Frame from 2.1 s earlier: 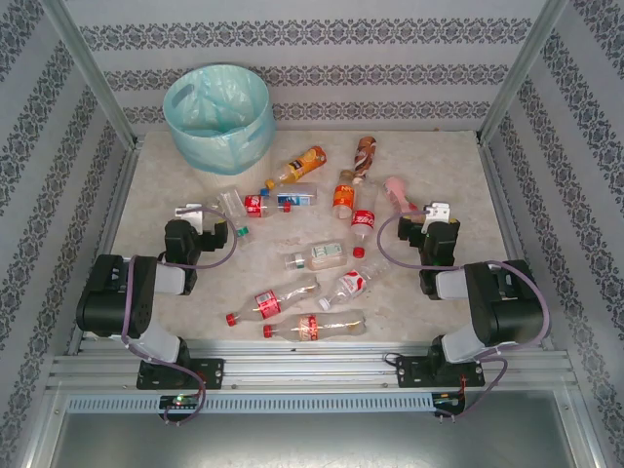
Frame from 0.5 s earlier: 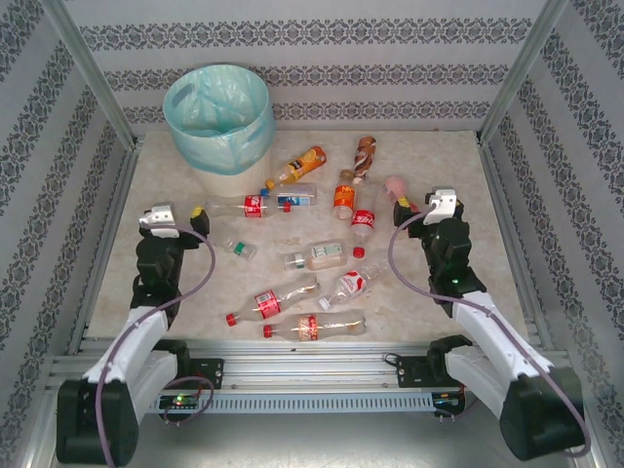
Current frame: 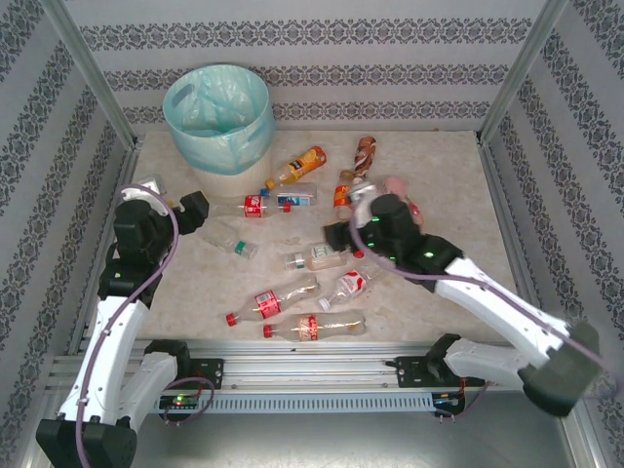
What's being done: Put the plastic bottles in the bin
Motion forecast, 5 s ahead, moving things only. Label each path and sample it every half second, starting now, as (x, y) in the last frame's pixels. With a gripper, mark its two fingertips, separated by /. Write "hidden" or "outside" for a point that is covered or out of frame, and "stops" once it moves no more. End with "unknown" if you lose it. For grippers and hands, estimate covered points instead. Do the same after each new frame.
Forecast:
clear bottle with green cap: (225, 240) (225, 240) (225, 240) (226, 235) (227, 230) (235, 214) (247, 190) (245, 182) (234, 178) (227, 168) (232, 136)
robot's left gripper: (174, 202)/(200, 194) (181, 228)/(206, 214) (184, 235)/(207, 220) (185, 235)/(208, 221) (165, 220)/(193, 207) (189, 185)/(212, 185) (212, 166)/(222, 169) (209, 167)/(221, 168) (215, 171)/(222, 171) (205, 146)/(215, 141) (187, 46)/(203, 40)
robot's right gripper: (328, 226)/(355, 214) (243, 238)/(262, 223) (238, 251)/(252, 238) (238, 256)/(247, 247) (244, 255)/(251, 246) (257, 244)/(265, 235) (261, 227)/(269, 219) (255, 222)/(264, 213) (240, 221)/(249, 212) (242, 219)/(268, 196) (295, 202)/(328, 179)

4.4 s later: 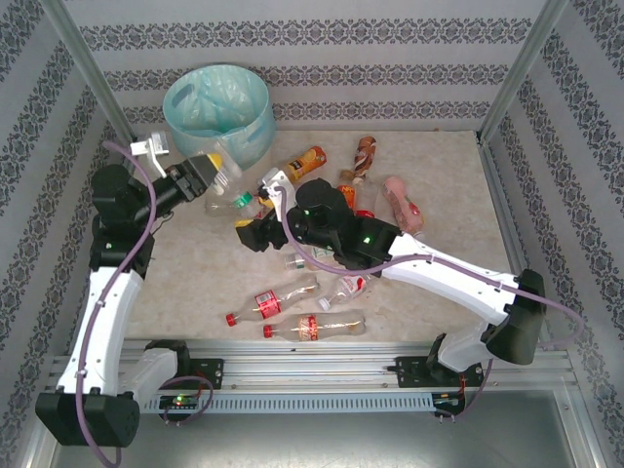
clear bottle with green cap: (226, 175) (231, 143) (236, 111) (238, 106) hidden hidden hidden hidden hidden hidden hidden
red-capped bottle with orange-red label: (316, 327) (316, 327) (316, 327) (316, 327) (316, 327) (316, 327) (316, 327) (316, 327) (316, 327) (316, 320) (316, 305)
robot's left gripper: (211, 161)/(220, 158) (181, 52)/(196, 46) (222, 72)/(239, 70) (224, 81)/(246, 79) (223, 81)/(247, 79) (220, 72)/(244, 70) (212, 122)/(240, 125) (211, 226)/(237, 229) (208, 230)/(234, 234) stops
robot's right gripper: (237, 224)/(260, 201) (290, 201)/(323, 176) (298, 211)/(330, 189) (292, 214)/(324, 192) (293, 214)/(325, 192) (291, 214)/(322, 193) (280, 270)/(290, 240) (309, 340)/(310, 308) (307, 340)/(305, 307) (311, 345)/(308, 315) (307, 338)/(305, 316)

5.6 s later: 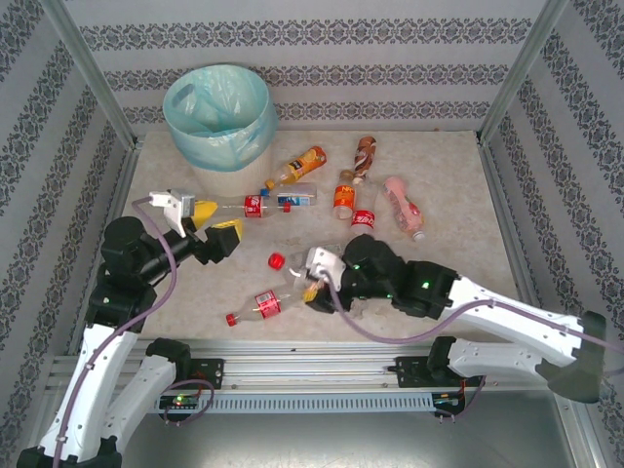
red-capped bottle with orange-red label: (317, 286) (302, 257) (289, 252) (280, 256) (265, 175) (241, 71) (217, 92) (230, 110) (234, 119) hidden (218, 134)
robot's left gripper: (218, 206)/(242, 222) (265, 202)/(270, 227) (273, 214)/(276, 231) (270, 218)/(271, 228) (244, 151)/(252, 158) (221, 16)/(236, 19) (196, 42)/(208, 42) (221, 76)/(232, 76) (234, 106)/(243, 107) (234, 109)/(250, 111) (234, 72)/(257, 71)
robot's right gripper: (304, 296)/(310, 275) (290, 258)/(298, 239) (273, 261)/(279, 243) (266, 272)/(271, 252) (280, 251)/(302, 214) (316, 214)/(351, 180) (264, 208)/(295, 180) (257, 141)/(291, 129) (254, 146)/(287, 136) (255, 150)/(287, 140) (255, 151)/(288, 140)

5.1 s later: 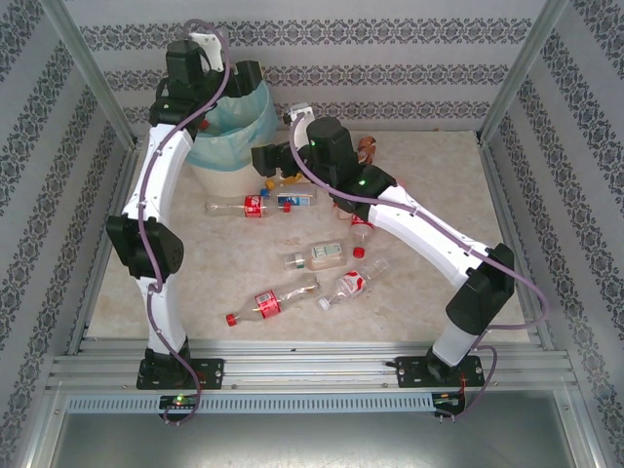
red-capped bottle with red label: (275, 300) (275, 300) (275, 300) (275, 300) (274, 301) (273, 301) (271, 279) (280, 225) (291, 195) (278, 199) (275, 199)
robot's left gripper: (233, 69)/(256, 68) (231, 72)/(252, 70) (215, 134)/(239, 140) (201, 224)/(228, 230) (200, 241)/(230, 243) (195, 240)/(229, 241) (174, 214)/(213, 214) (193, 155)/(226, 169) (241, 152)/(254, 165) (251, 156)/(257, 165) (250, 155)/(254, 159)
robot's right gripper: (256, 149)/(289, 139) (255, 155)/(287, 143) (272, 227)/(292, 199) (282, 294)/(281, 260) (284, 314)/(276, 282) (283, 312)/(277, 288) (273, 300)/(269, 282) (287, 225)/(295, 210) (290, 206)/(298, 196) (274, 217)/(281, 205) (270, 222)/(281, 202)

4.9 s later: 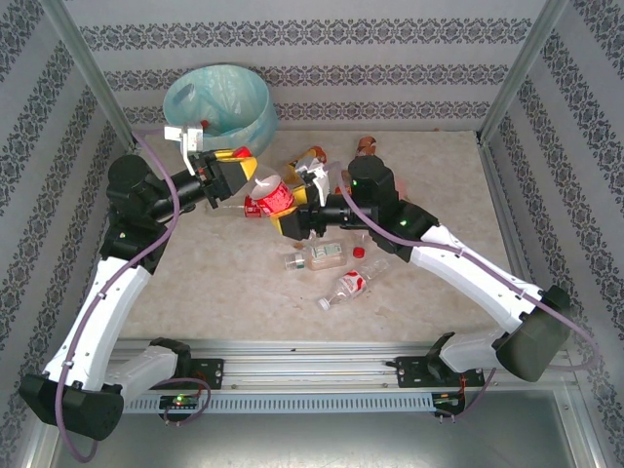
red-capped bottle with red label: (276, 200) (267, 180) (250, 141) (230, 107) (219, 91) (220, 100) (221, 109) (224, 113) (232, 115) hidden hidden
robot's left gripper: (251, 156)/(255, 161) (245, 150)/(250, 154) (207, 83)/(218, 85) (191, 41)/(204, 41) (196, 46)/(208, 46) (206, 60)/(217, 61) (209, 69)/(220, 71) (214, 78)/(224, 79) (224, 89)/(233, 89) (226, 114)/(235, 114) (222, 92)/(247, 91)
robot's right gripper: (272, 219)/(280, 204) (271, 219)/(287, 193) (290, 199)/(316, 168) (305, 208)/(333, 180) (286, 205)/(315, 182) (245, 140)/(276, 128) (246, 155)/(276, 145) (251, 159)/(280, 149) stops

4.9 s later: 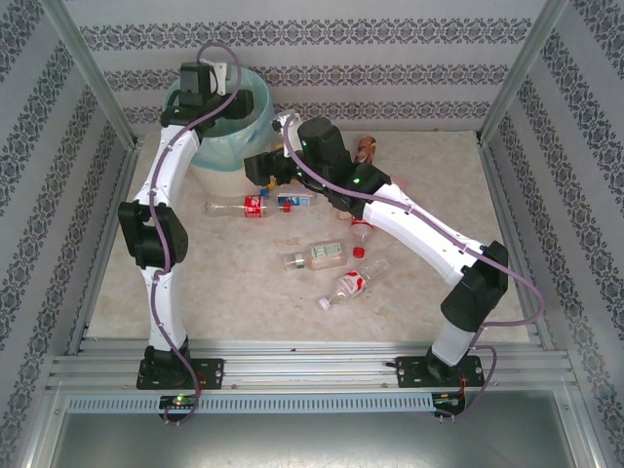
clear square bottle with white cap: (318, 257) (318, 257) (318, 257) (318, 257) (318, 257) (318, 257) (318, 256) (315, 236) (309, 208) (298, 201) (285, 208)
robot's left gripper: (223, 98)/(247, 99) (222, 66)/(237, 65) (223, 107)/(234, 107) (235, 190)/(255, 204) (244, 240)/(264, 264) (235, 235)/(261, 258) (233, 234)/(259, 257) (225, 224)/(255, 244) (240, 178)/(264, 194) (270, 170)/(280, 182) (278, 176)/(284, 186)
robot's right gripper: (248, 161)/(277, 151) (264, 158)/(294, 146) (294, 201)/(321, 182) (324, 272)/(336, 239) (320, 276)/(324, 245) (319, 272)/(322, 242) (321, 271)/(323, 249) (318, 253)/(320, 235) (310, 227)/(318, 210) (296, 216)/(303, 200) (272, 233)/(277, 217)

